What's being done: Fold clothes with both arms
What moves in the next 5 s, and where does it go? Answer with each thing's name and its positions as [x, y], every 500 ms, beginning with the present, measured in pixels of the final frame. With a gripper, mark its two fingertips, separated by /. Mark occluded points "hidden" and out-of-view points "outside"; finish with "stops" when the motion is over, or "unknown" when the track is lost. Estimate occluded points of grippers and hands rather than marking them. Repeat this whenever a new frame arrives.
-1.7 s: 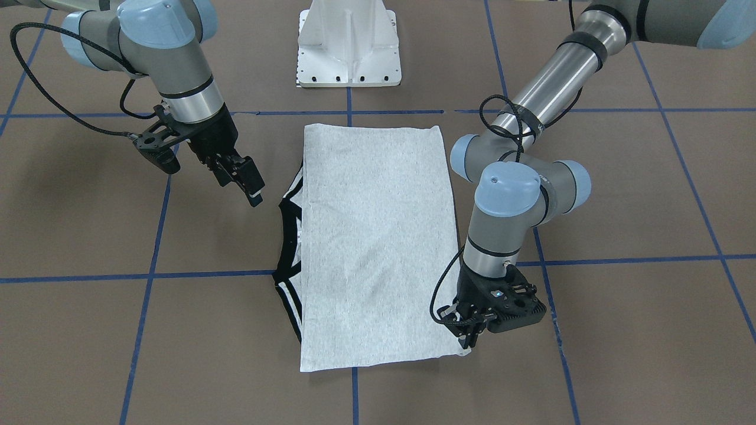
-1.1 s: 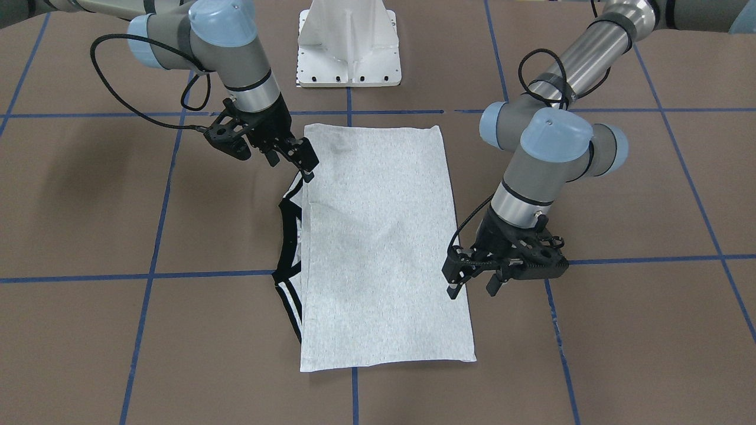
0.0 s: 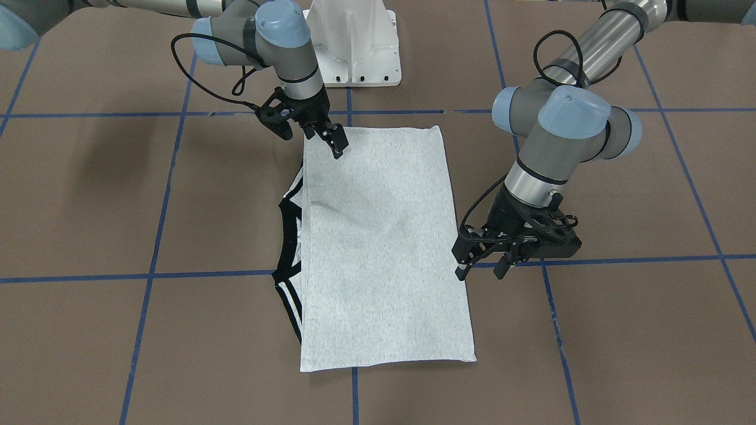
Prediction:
grey shirt with black trim: [373, 246] [373, 246] [373, 246] [373, 244] [373, 242] [373, 241] [372, 241] [372, 241] [367, 225] [356, 194] [351, 200]
robot's left gripper: [497, 276]/[461, 276] [498, 275]/[462, 275] [498, 275]/[462, 275] [497, 275]/[462, 275] [463, 226]/[434, 230] [427, 144]/[403, 151] [433, 123]/[413, 134] [436, 124]/[420, 134] [422, 121]/[422, 121] [411, 81]/[410, 81] [405, 85]/[404, 85]
robot's right gripper: [338, 155]/[312, 137] [336, 153]/[312, 135] [333, 153]/[314, 139] [326, 147]/[324, 146] [324, 139]/[322, 138] [324, 137]/[322, 135] [324, 137]/[322, 135] [324, 137]/[322, 136] [323, 137]/[321, 135] [305, 101]/[303, 100] [294, 99]/[293, 97]

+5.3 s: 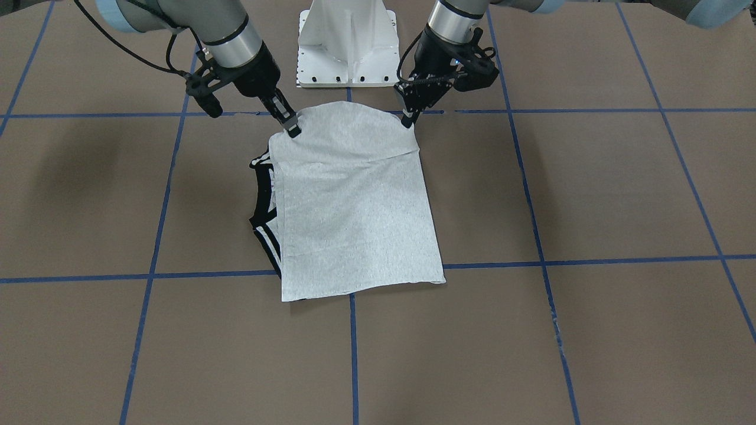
grey shirt with black trim: [348, 205] [349, 215] [349, 225] [350, 234] stops
robot's left gripper: [407, 127]/[406, 128] [431, 207]/[430, 208] [466, 276]/[457, 279] [500, 293]/[477, 298] [574, 281]/[544, 273] [727, 261]/[688, 246] outside outside stops
robot's right gripper: [297, 135]/[295, 133] [306, 193]/[305, 190] [297, 281]/[281, 266] [224, 338]/[187, 315] [103, 351]/[57, 340] outside outside outside outside outside outside

